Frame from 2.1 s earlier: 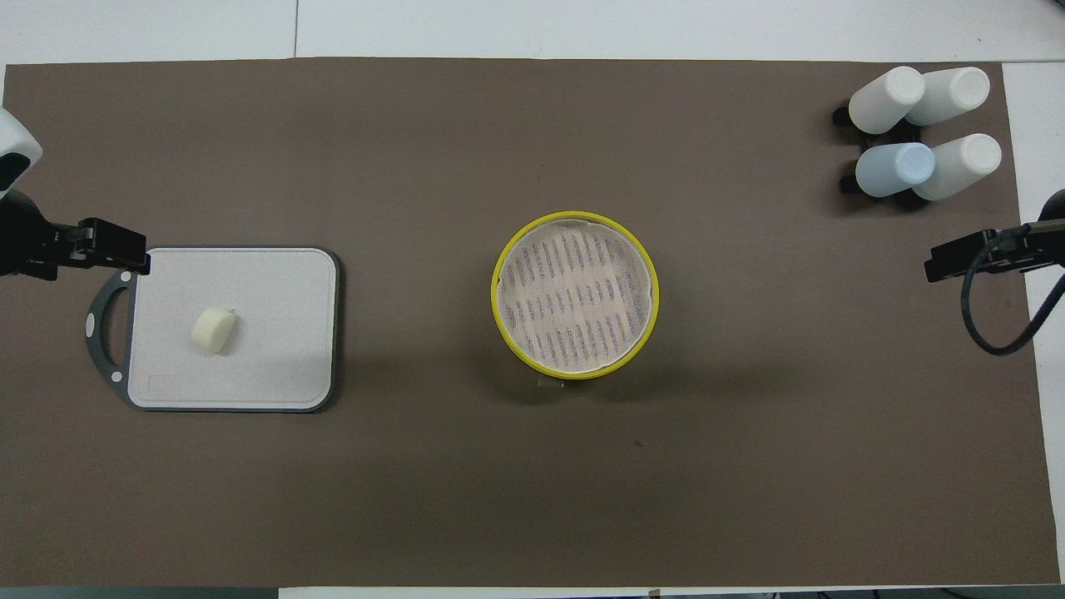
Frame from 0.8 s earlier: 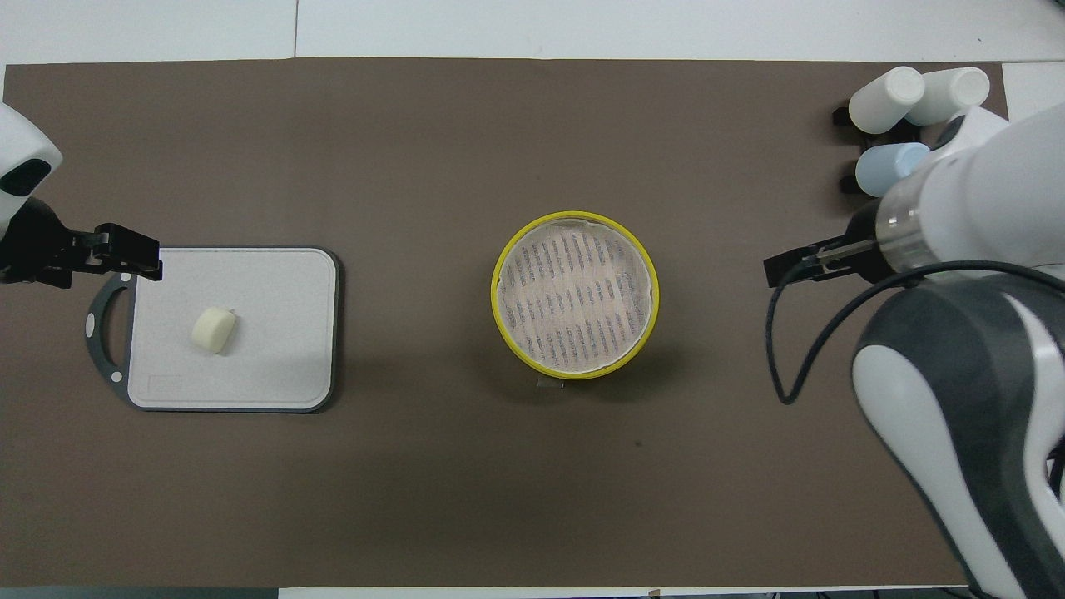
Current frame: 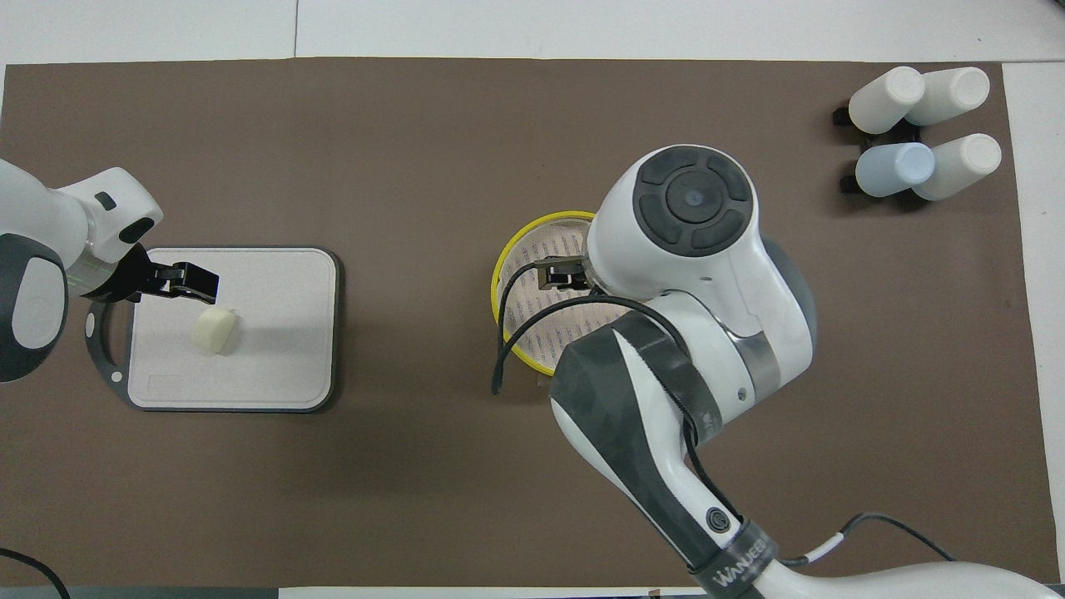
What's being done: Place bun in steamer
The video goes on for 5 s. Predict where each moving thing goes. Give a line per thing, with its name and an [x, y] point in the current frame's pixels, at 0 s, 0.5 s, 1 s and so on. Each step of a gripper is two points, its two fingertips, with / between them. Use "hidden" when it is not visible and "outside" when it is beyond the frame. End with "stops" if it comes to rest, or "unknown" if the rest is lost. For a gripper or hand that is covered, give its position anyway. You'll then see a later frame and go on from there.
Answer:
pale bun: [213, 329] [213, 329] [213, 329] [213, 329] [213, 329] [208, 314] [298, 280] hidden hidden hidden hidden
yellow-rimmed translucent steamer lid: [574, 295] [574, 295] [574, 295] [575, 295] [577, 296] hidden [822, 171] [853, 178] [858, 187] [857, 192] [836, 197]
robot's left gripper: [214, 295]/[146, 294] [221, 317]/[160, 313] [237, 328]/[177, 323] [245, 331]/[187, 326] [238, 332]/[204, 329] [227, 319]/[205, 318] [304, 268]/[279, 276] [499, 273]/[475, 288] [582, 292]/[560, 305] [577, 303]/[555, 316] [591, 287]/[541, 319]
robot's right gripper: [638, 278]/[566, 282] [551, 296]/[484, 294] [535, 293]/[475, 290] [527, 292]/[475, 289] [501, 292]/[494, 291] [544, 254]/[537, 254] [730, 180]/[723, 180] [790, 179]/[783, 179] [788, 187]/[781, 188] stops

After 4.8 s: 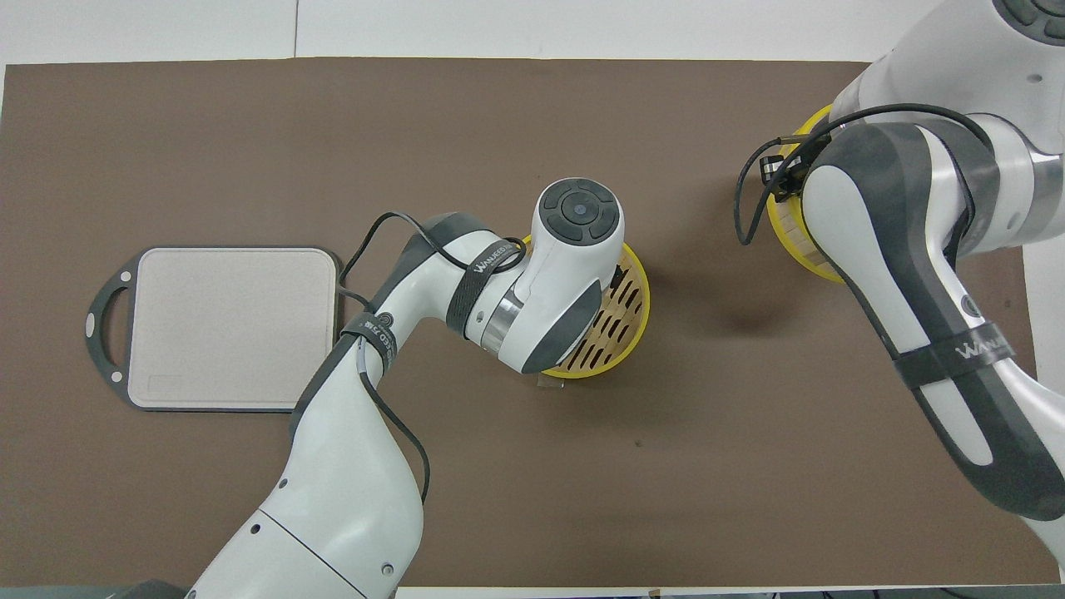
yellow-rimmed translucent steamer lid: [857, 193] [801, 205] [673, 250] [582, 274] [577, 276] [575, 288] stops
robot's left gripper: [590, 296]/[547, 323] [550, 235]/[500, 276] [354, 206]/[289, 249] [169, 264]/[83, 288] [137, 309]/[50, 323] [143, 295]/[57, 307] [149, 296]/[64, 307] [150, 283]/[65, 294] [149, 271]/[64, 281] [147, 262]/[61, 273] [146, 261]/[61, 271]
robot's right gripper: [786, 193]/[779, 194] [765, 191]/[758, 191] [571, 248]/[564, 247] [501, 251]/[495, 250] [506, 259]/[500, 258] [498, 272]/[492, 271] [498, 278]/[492, 277] [499, 280]/[493, 278] [500, 282]/[494, 280] [510, 290]/[487, 284] [575, 255]/[507, 241]

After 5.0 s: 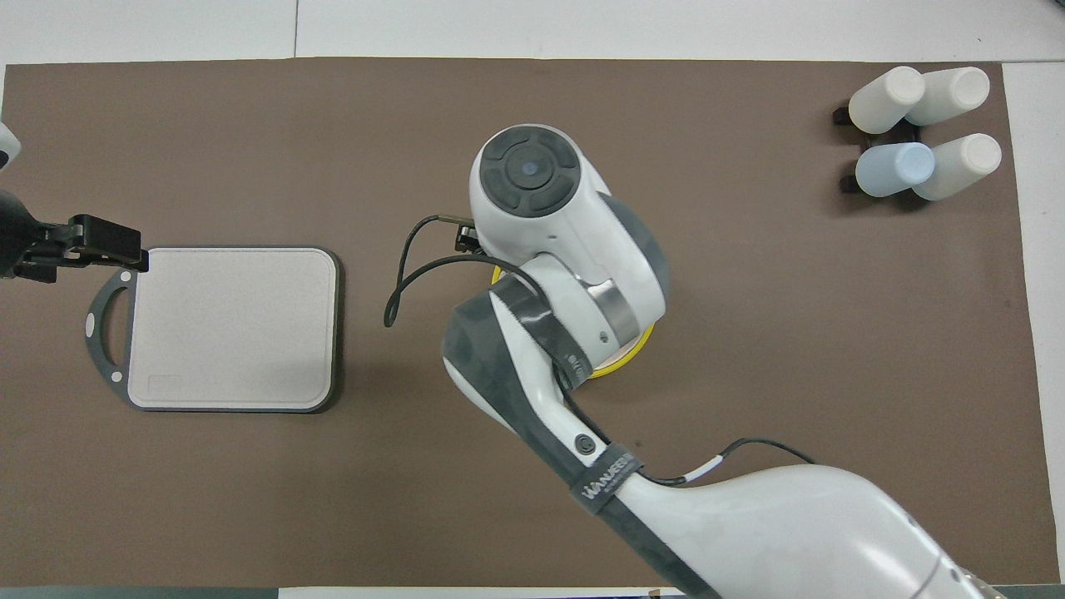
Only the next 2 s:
robot's right gripper: [559, 265]/[493, 250] [825, 174]/[744, 181] [1002, 204]/[917, 211] [1012, 221]/[926, 227] [1021, 225]/[936, 228]

